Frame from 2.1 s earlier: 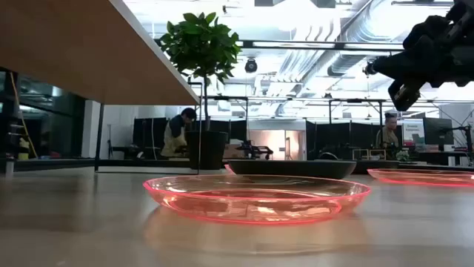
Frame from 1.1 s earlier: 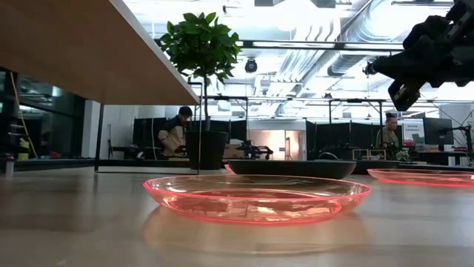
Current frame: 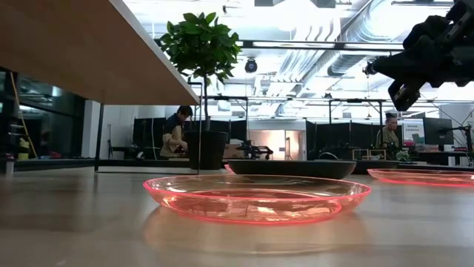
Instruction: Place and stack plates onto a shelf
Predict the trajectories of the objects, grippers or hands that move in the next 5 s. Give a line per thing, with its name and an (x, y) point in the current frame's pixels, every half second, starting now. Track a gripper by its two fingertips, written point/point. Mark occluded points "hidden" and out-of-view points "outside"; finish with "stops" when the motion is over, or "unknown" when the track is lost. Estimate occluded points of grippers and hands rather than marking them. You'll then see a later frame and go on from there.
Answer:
black plate: (363, 167) (363, 167) (363, 167) (363, 167) (363, 167) (363, 167) (363, 167) (373, 162) (322, 95) (223, 12) (187, 16)
robot's left gripper: (116, 60)/(116, 60) (116, 60)/(116, 60) (116, 60)/(116, 60) (116, 60)/(116, 60) (116, 60)/(116, 60) (116, 60)/(116, 60) (116, 60)/(116, 60) (116, 60)/(116, 60) (116, 60)/(116, 60) (116, 60)/(116, 60) (117, 38)/(117, 38)
robot's right gripper: (375, 66)/(375, 66) (375, 66)/(375, 66) (374, 67)/(374, 67) (373, 20)/(373, 20) (342, 79)/(349, 83) (335, 147)/(347, 147) (341, 172)/(352, 169) (355, 160)/(356, 160) (300, 66)/(300, 66) outside outside

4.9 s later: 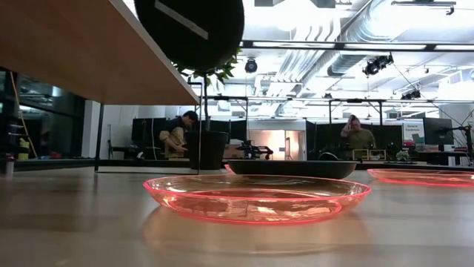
black plate: (190, 15) (175, 19) (153, 33) (159, 48) (160, 64) stops
translucent pink plate: (257, 169) (257, 169) (257, 169) (257, 169) (257, 169) (257, 169) (257, 169) (255, 169) (250, 166) (245, 159) (262, 132)
robot's left gripper: (118, 56)/(118, 56) outside outside outside stops
robot's right gripper: outside outside (144, 6)/(144, 6) (153, 38)/(153, 38) (146, 24)/(145, 26) (272, 43)/(270, 51) (302, 110)/(315, 119) (286, 154)/(297, 161) (270, 169)/(281, 175) (274, 163)/(274, 163) (273, 121)/(273, 121)

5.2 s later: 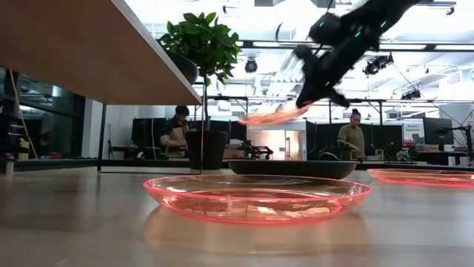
translucent pink plate: (274, 116) hidden hidden hidden hidden (84, 11) stops
black plate: (292, 169) (292, 169) (292, 169) (292, 169) (292, 169) (292, 169) (292, 169) (292, 169) (292, 169) (289, 151) (277, 61)
robot's right gripper: (297, 106)/(297, 106) (274, 18)/(274, 18) outside outside outside/(113, 7) (191, 11)/(200, 27) (314, 89)/(323, 99) (329, 140)/(340, 147) (325, 164)/(336, 170) (322, 165)/(323, 166) (311, 91)/(311, 91)

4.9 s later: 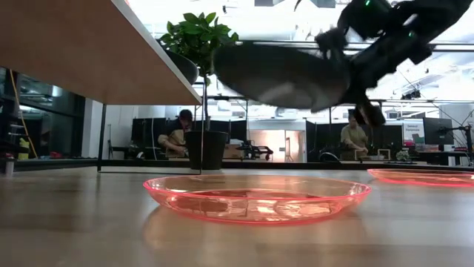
black plate: (281, 76) (261, 1) (184, 41) (153, 58) stops
translucent pink plate: (428, 177) (428, 177) (428, 177) (428, 177) (428, 177) (428, 177) (428, 177) (428, 177) (428, 177) (413, 177) (393, 177)
robot's right gripper: (309, 109)/(309, 109) (267, 30)/(267, 30) (197, 59)/(197, 59) (188, 65)/(188, 65) (182, 56)/(191, 66) (210, 35)/(219, 48) (316, 60)/(321, 67) (415, 124)/(435, 133) (426, 153)/(445, 156) (415, 183)/(416, 183) (338, 165)/(338, 165)

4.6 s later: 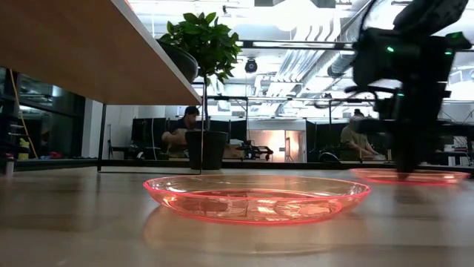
translucent pink plate: (410, 177) (388, 177) (370, 174) (356, 169) (342, 164) (307, 61) hidden hidden hidden (86, 1) hidden
robot's right gripper: (399, 184)/(399, 184) (337, 153)/(337, 153) (406, 157)/(412, 159) (394, 175)/(417, 186) (383, 164)/(384, 164) (340, 75)/(340, 75) outside outside outside outside outside

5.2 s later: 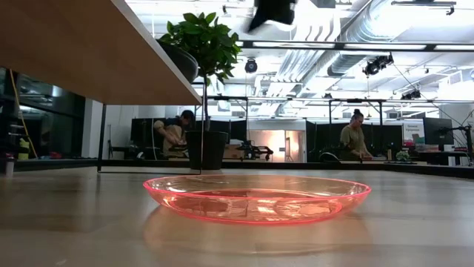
black plate: hidden hidden hidden hidden hidden (463, 46) hidden (156, 7) (148, 29) (148, 38) (149, 46)
robot's right gripper: (239, 2)/(248, 30) (469, 77)/(470, 104) outside outside outside outside outside (220, 11)/(220, 11) (189, 43)/(189, 43) (190, 45)/(193, 49) (205, 30)/(217, 49)

